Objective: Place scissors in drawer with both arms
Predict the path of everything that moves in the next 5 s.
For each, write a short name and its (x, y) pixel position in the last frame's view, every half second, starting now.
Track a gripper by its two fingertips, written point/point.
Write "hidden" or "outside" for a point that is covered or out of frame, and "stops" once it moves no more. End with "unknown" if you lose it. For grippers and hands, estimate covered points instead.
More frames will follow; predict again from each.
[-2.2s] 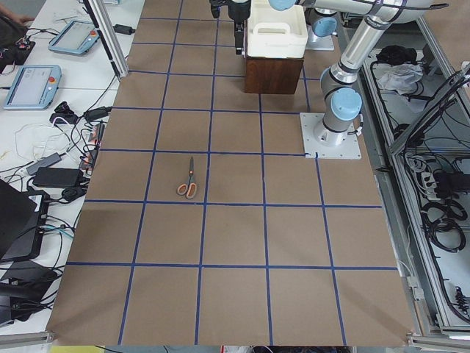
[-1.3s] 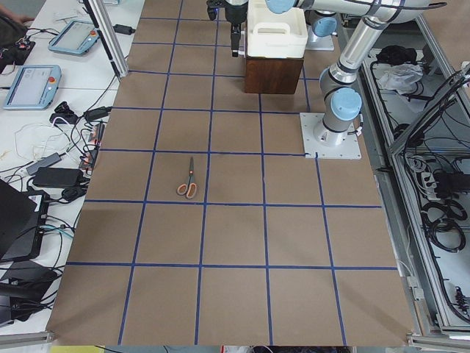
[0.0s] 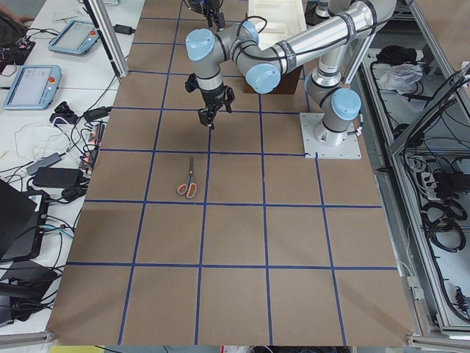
robot's left gripper: (211, 131)/(227, 116) (197, 157)/(217, 147) (191, 173)/(212, 169) (183, 179)/(203, 179) (179, 180)/(199, 181) (178, 176)/(197, 178) (179, 177)/(198, 179) (182, 178)/(198, 180) (187, 179)/(195, 180) (187, 178)/(195, 178) (187, 174)/(194, 175)
robot's right gripper: (222, 37)/(211, 30) (230, 36)/(215, 35) (236, 38)/(220, 41) (236, 39)/(220, 43) (236, 44)/(220, 48) (238, 43)/(222, 46) (243, 40)/(226, 44) (243, 42)/(227, 46) (242, 45)/(226, 48) (240, 45)/(223, 48) (236, 42)/(220, 44)

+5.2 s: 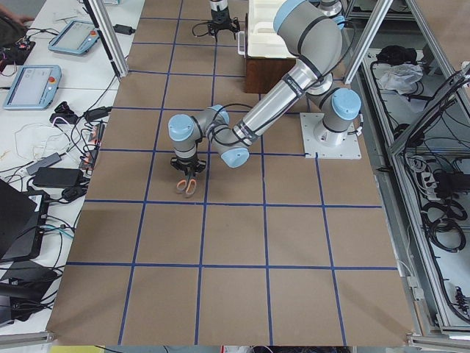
orange-handled scissors: (188, 178) (189, 177) (189, 176) (189, 175) (189, 173) (194, 136) (204, 87) (212, 67) (215, 61) stops
wooden drawer with white handle: (260, 47) (260, 47) (260, 47) (260, 47) (259, 47) (256, 47) (251, 47) (247, 48) (244, 48) stops
robot's left gripper: (188, 174)/(194, 174) (188, 173)/(195, 174) (189, 172)/(195, 172) (189, 171)/(196, 172) (187, 164)/(194, 165) (192, 126)/(199, 127) (203, 84)/(210, 84) (210, 64)/(218, 64) (213, 58)/(220, 58) stops
robot's right gripper: (235, 41)/(218, 43) (236, 39)/(221, 42) (239, 38)/(224, 42) (240, 40)/(225, 44) (238, 43)/(223, 46) (234, 44)/(217, 46) (227, 45)/(211, 46) (221, 45)/(204, 45) (216, 42)/(199, 42) (219, 43)/(202, 44) (221, 44)/(204, 45)

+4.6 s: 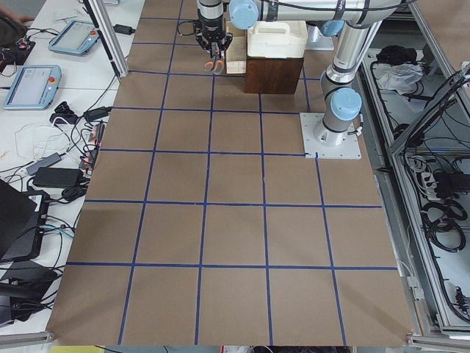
orange-handled scissors: (215, 60) (215, 60) (215, 60) (215, 60) (215, 60) (215, 60) (215, 60) (215, 60) (214, 54) (215, 47) (220, 44)
wooden drawer with white handle: (243, 48) (241, 48) (239, 48) (237, 48) (234, 48) (231, 48) (228, 49) stops
robot's left gripper: (213, 58)/(220, 58) (213, 58)/(220, 58) (213, 58)/(221, 58) (213, 58)/(221, 58) (213, 58)/(221, 58) (213, 58)/(221, 58) (213, 58)/(220, 58) (213, 58)/(221, 58) (213, 56)/(220, 56) (212, 45)/(219, 45) (217, 41)/(223, 41)
robot's right gripper: (220, 43)/(203, 44) (221, 45)/(204, 46) (219, 47)/(202, 48) (212, 45)/(195, 44) (209, 46)/(192, 43) (207, 46)/(190, 44) (202, 46)/(185, 43) (201, 44)/(184, 40) (208, 17)/(191, 12) outside outside

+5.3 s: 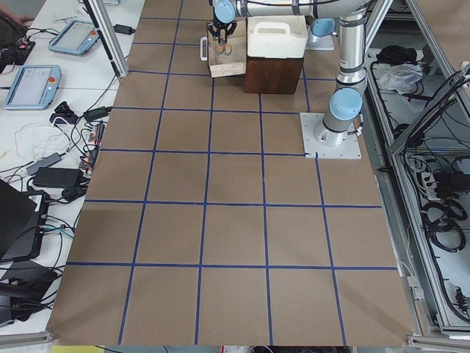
orange-handled scissors: (223, 44) (226, 47) (229, 50) stops
robot's left gripper: (219, 43)/(225, 43) (225, 46)/(230, 45) (226, 49)/(232, 48) (224, 50)/(235, 48) (219, 41)/(236, 39) (207, 31)/(226, 28) (209, 34)/(227, 28) (217, 49)/(225, 36) (229, 57)/(229, 43) (231, 55)/(230, 40) (230, 54)/(229, 39)

